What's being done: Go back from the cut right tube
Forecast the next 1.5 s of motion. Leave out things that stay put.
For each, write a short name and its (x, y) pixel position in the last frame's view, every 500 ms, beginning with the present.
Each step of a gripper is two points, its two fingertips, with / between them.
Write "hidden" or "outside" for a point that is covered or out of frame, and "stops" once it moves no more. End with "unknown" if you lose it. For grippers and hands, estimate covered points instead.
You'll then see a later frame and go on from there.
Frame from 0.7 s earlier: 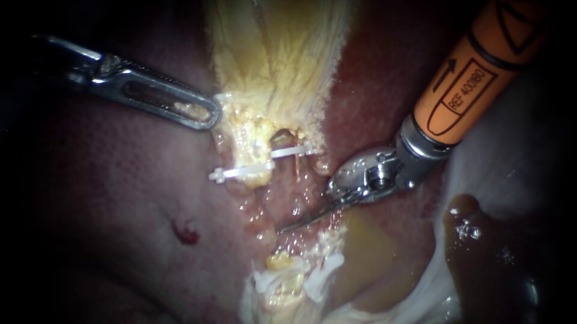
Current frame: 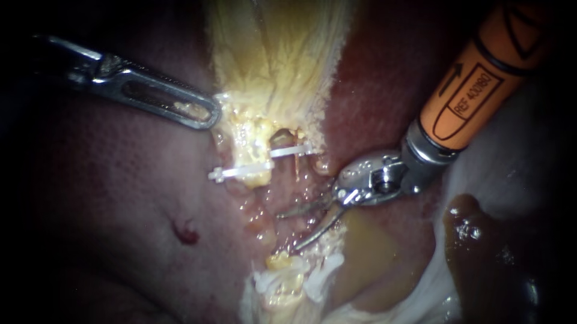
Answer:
left gripper: (219, 117)/(218, 113) (217, 117)/(216, 113) (217, 117)/(216, 113) (230, 127)/(229, 123)
right gripper: (277, 217)/(292, 251) (290, 202)/(300, 244) (346, 168)/(350, 221) (363, 159)/(368, 212)

